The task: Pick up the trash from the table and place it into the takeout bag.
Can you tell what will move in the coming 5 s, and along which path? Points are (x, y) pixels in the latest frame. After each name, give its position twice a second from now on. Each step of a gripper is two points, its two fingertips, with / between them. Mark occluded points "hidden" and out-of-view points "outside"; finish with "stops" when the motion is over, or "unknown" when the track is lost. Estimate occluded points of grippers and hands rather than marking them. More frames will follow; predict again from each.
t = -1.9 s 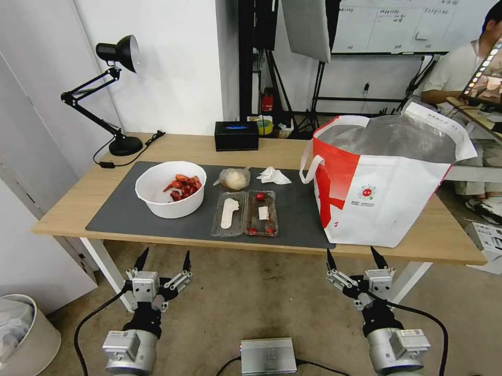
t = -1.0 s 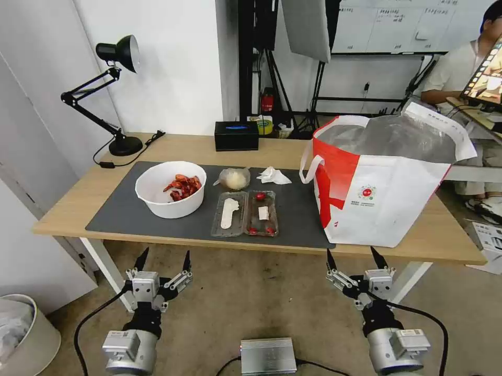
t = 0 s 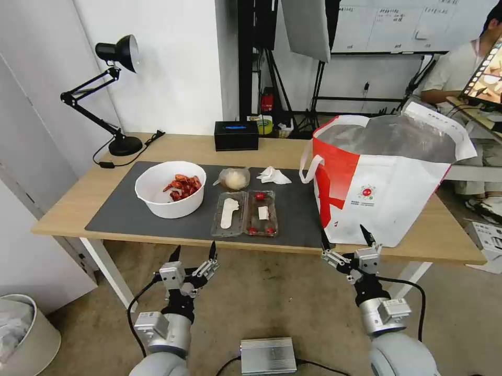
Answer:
clear plastic clamshell box: (245, 213) (245, 213) (245, 213) (245, 213) (245, 213) (245, 213) (245, 213) (245, 213) (246, 210) (254, 207) (259, 208)
robot's left gripper: (178, 248)/(214, 242) (176, 248)/(210, 240) (182, 252)/(210, 236) (203, 254)/(214, 226) (223, 246)/(230, 218) (240, 251)/(251, 224) (232, 241)/(242, 214) (231, 238)/(240, 211) (230, 233)/(238, 206) (236, 225)/(244, 199) (236, 217)/(245, 192)
robot's right gripper: (360, 227)/(322, 233) (349, 228)/(311, 235) (342, 224)/(305, 232) (331, 226)/(295, 235) (332, 225)/(296, 234) (336, 226)/(299, 234) (336, 227)/(300, 235) (338, 229)/(302, 236) (338, 231)/(302, 238) stops

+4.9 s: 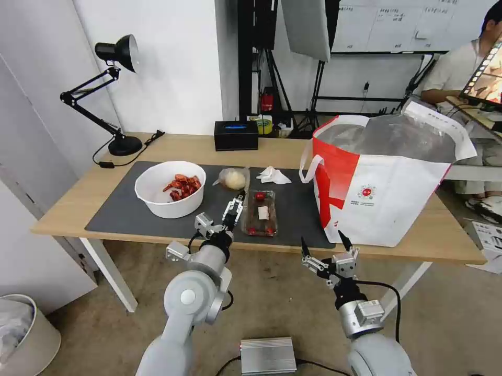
robot's left gripper: (236, 217)/(244, 192) (261, 224)/(271, 198) (259, 220)/(274, 201) (254, 210)/(265, 209) (263, 216)/(263, 217) (262, 221)/(262, 221) (271, 221)/(271, 221) (268, 215)/(268, 215) (266, 214)/(266, 214) (264, 215)/(264, 215) (262, 215)/(262, 215)
robot's right gripper: (339, 233)/(303, 240) (348, 232)/(311, 238) (357, 232)/(317, 238) (360, 233)/(320, 238) (355, 234)/(317, 238) (340, 226)/(309, 220) (323, 227)/(300, 213) (312, 221)/(289, 207) (300, 210)/(277, 197) (285, 208)/(261, 194) (281, 209)/(259, 194)

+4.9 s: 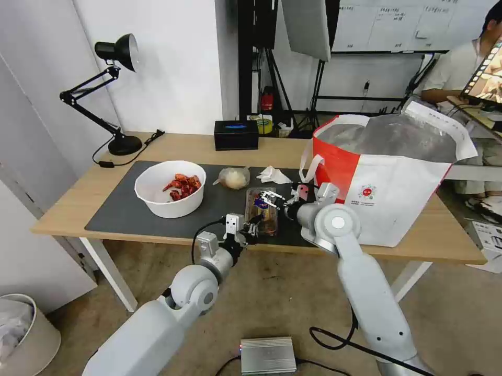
clear plastic clamshell box: (260, 211) (260, 211) (260, 211) (260, 211) (258, 212) (256, 212) (256, 212) (258, 210) (259, 205) (284, 170) (314, 129)
robot's left gripper: (262, 215)/(262, 215) (262, 215)/(262, 215) (261, 215)/(261, 215) (261, 214)/(261, 214) (260, 213)/(260, 213) (258, 213)/(258, 213) (244, 210)/(244, 210) (224, 220)/(224, 220) (205, 226)/(221, 228) (194, 229)/(224, 231) (194, 232)/(224, 234)
robot's right gripper: (283, 209)/(260, 195) (279, 208)/(257, 193) (272, 209)/(251, 194) (270, 212)/(249, 196) (264, 211)/(253, 203) (262, 211)/(262, 211) (262, 210)/(262, 210) (264, 204)/(264, 204) (265, 197)/(265, 197) (277, 169)/(277, 169) (316, 116)/(316, 116)

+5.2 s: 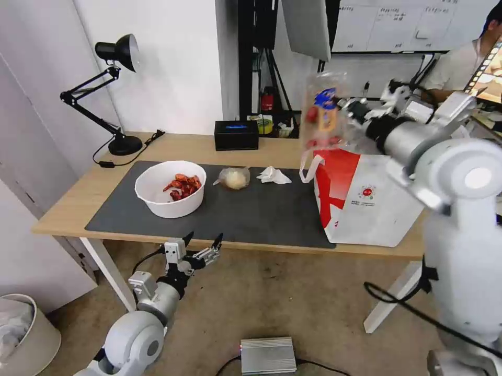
clear plastic clamshell box: (325, 112) (361, 115) (387, 120) (379, 128) hidden hidden hidden hidden hidden hidden hidden
robot's left gripper: (192, 234)/(222, 235) (190, 232)/(220, 233) (193, 233)/(223, 233) (192, 231)/(222, 232) (188, 231)/(219, 231) (185, 228)/(216, 228) (182, 224)/(213, 225) (176, 224)/(207, 226) (174, 226)/(207, 230) stops
robot's right gripper: (337, 99)/(337, 99) (389, 89)/(389, 89) (399, 111)/(399, 111) (391, 119)/(391, 118) (399, 120)/(384, 108) (390, 105)/(367, 84) (330, 158)/(299, 170) (313, 211)/(285, 225) (311, 232)/(283, 247) (301, 231)/(273, 244) (285, 204)/(259, 210)

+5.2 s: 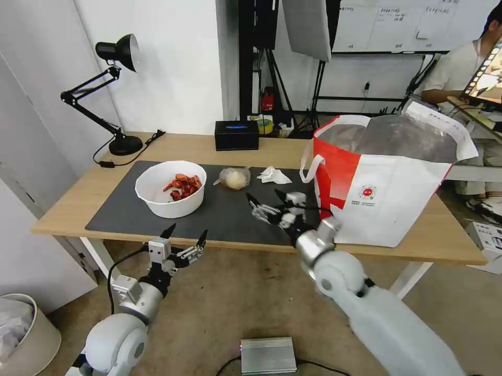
robot's right gripper: (275, 192)/(248, 196) (269, 186)/(238, 189) (279, 189)/(248, 188) (282, 186)/(252, 183) (288, 172)/(260, 169) (292, 168)/(264, 165) (291, 162)/(263, 161) (293, 162)/(266, 162) (290, 167)/(264, 168) (288, 168)/(262, 169) (289, 172)/(264, 173)

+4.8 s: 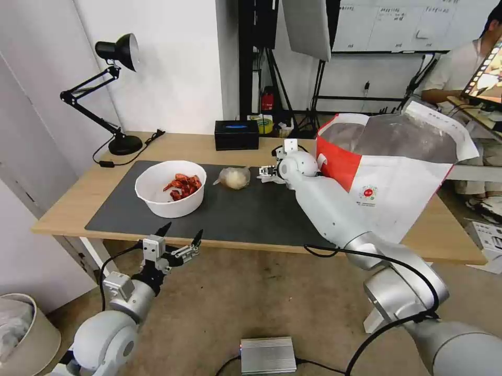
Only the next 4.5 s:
crumpled white tissue: (274, 176) (274, 176) (274, 176) (276, 174) (279, 168) (282, 158) (283, 141) (290, 110) (337, 92) (377, 114)
robot's right gripper: (288, 170)/(263, 171) (288, 174)/(263, 175) (286, 176)/(262, 177) (280, 176)/(268, 176) (275, 175)/(275, 175) (280, 160)/(279, 160) (280, 141)/(280, 141) (289, 111)/(288, 111) (333, 90)/(333, 90) (384, 116)/(383, 116)

